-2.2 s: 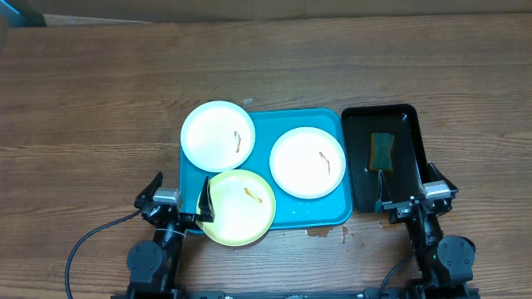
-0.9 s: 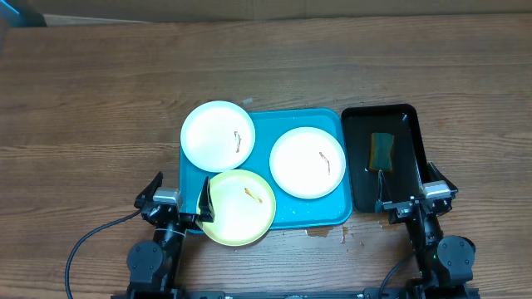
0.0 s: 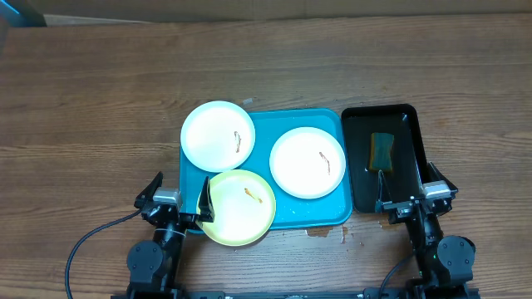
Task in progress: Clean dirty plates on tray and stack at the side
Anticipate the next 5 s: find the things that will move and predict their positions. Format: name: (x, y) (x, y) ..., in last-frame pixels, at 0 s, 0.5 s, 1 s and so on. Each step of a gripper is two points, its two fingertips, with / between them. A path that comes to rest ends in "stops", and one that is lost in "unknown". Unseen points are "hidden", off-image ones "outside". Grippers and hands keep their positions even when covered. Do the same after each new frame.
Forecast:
robot's left gripper: (163, 174)/(206, 178) (163, 174)/(206, 178) (163, 174)/(206, 178) (163, 174)/(206, 178) (163, 174)/(206, 178) (163, 174)/(206, 178) (163, 174)/(206, 178) (165, 169)/(209, 176) (152, 153)/(202, 160) (192, 127)/(232, 128) (192, 149)/(234, 144)

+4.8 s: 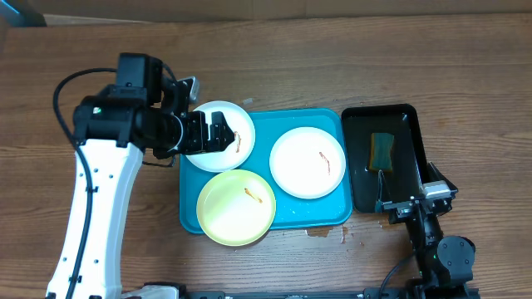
green and yellow sponge: (382, 152) (382, 152) (382, 152) (382, 152) (382, 152) (381, 154) (379, 154) (373, 157) stops
robot's left gripper: (193, 145)/(233, 138) (205, 149)/(246, 148) (212, 147)/(255, 143) (236, 155)/(276, 154) (257, 157)/(279, 156) (272, 156)/(279, 156) (271, 154)/(282, 154) (270, 156)/(282, 155) stops
robot's right gripper: (381, 172)/(427, 165) (381, 172)/(427, 165) (401, 163)/(451, 158) (397, 124)/(449, 125) (384, 129)/(427, 137) (384, 140)/(421, 151) (377, 160)/(405, 169) (370, 154)/(409, 164) (366, 162)/(396, 171) (368, 148)/(408, 161) (363, 160)/(394, 172)

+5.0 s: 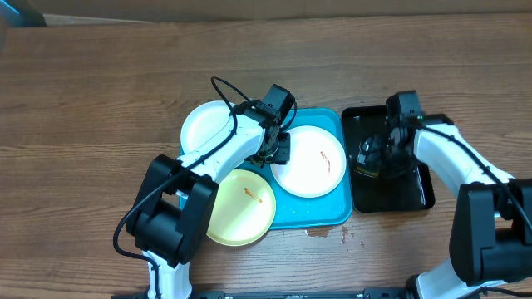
pinkish white plate: (308, 161) (308, 161) (308, 161) (308, 161) (308, 160) (307, 155) (306, 152) (303, 149) stops
green and yellow sponge: (372, 159) (377, 160) (378, 160) (379, 160) (381, 163) (387, 159) (387, 148) (349, 138) (325, 139) stops
robot's left gripper: (267, 159)/(281, 159) (266, 159)/(282, 159) (266, 159)/(283, 159) (265, 159)/(283, 159) (270, 159)/(278, 159) (271, 150)/(271, 150) (270, 150)/(270, 150) stops
robot's right gripper: (363, 160)/(394, 172) (363, 156)/(396, 167) (370, 149)/(392, 156) (372, 159)/(395, 166) (378, 164)/(391, 168) (389, 166)/(389, 166) (388, 146)/(388, 146) (350, 141)/(350, 141) (330, 137)/(330, 137) (329, 144)/(331, 144) (325, 141)/(332, 141)

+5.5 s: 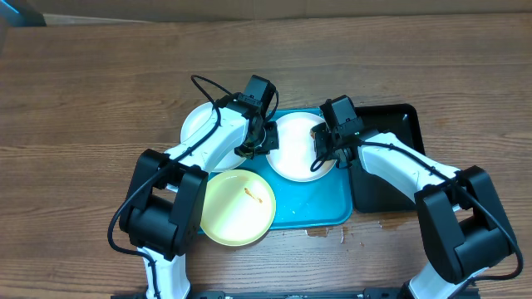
pinkish white plate: (302, 147) (303, 149) (305, 150) (306, 151) (306, 151) (307, 151) (307, 151) (305, 152) (312, 148) (338, 132) (371, 129)
green and yellow sponge: (322, 143) (317, 137) (312, 132) (326, 135) (352, 143) (378, 152) (388, 155) (388, 155) (388, 155) (388, 155) hidden
robot's left gripper: (266, 149)/(266, 149) (267, 150)/(267, 150) (269, 151)/(269, 151) (269, 152)/(271, 152) (264, 153)/(275, 152) (265, 155)/(283, 154) (267, 157)/(281, 157) (273, 157)/(273, 157) (267, 132)/(267, 132) (294, 116)/(295, 116) (337, 115)/(337, 115)
robot's right gripper: (328, 146)/(329, 146) (317, 155)/(317, 155) (298, 149)/(298, 149) (373, 132)/(373, 132) (381, 150)/(402, 155) (401, 102)/(436, 121) (416, 103)/(451, 126) stops

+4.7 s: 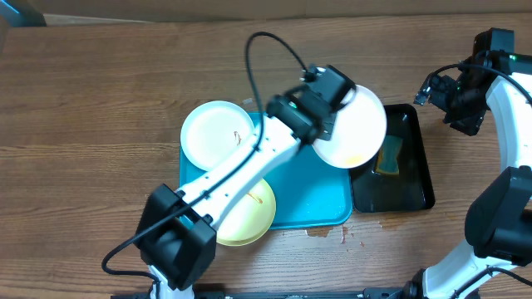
pinkish white plate: (348, 126) (386, 130) (386, 133) (381, 130) (325, 113) (268, 97) (202, 90) (117, 120) (131, 131) stops
robot's left gripper: (311, 116)/(312, 116) (350, 118)/(350, 118) (365, 119)/(366, 119) (362, 117)/(362, 117) (356, 125)/(357, 125) (309, 115)/(310, 115) (154, 101)/(154, 101) (92, 147)/(92, 147) (111, 165)/(127, 141) (137, 153)/(163, 133) (198, 199)/(221, 195)

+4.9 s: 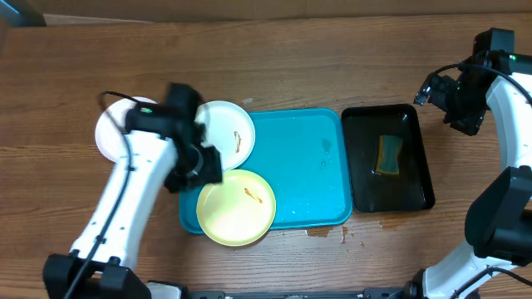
yellow plate: (236, 208) (236, 208) (236, 208) (254, 197) (272, 187) (282, 182) stops
robot's left gripper: (193, 187)/(219, 182) (192, 228)/(211, 222) (202, 235)/(216, 230) (231, 213)/(243, 209) (244, 198)/(259, 195) (242, 202)/(252, 199) stops
robot's right gripper: (416, 103)/(450, 126) (416, 103)/(450, 126) (416, 103)/(450, 126) (416, 103)/(450, 126) (416, 103)/(450, 126) (418, 94)/(451, 117) (396, 127)/(421, 141) (383, 150)/(412, 160) (389, 167)/(393, 169) (375, 144)/(404, 155) (377, 144)/(402, 154)

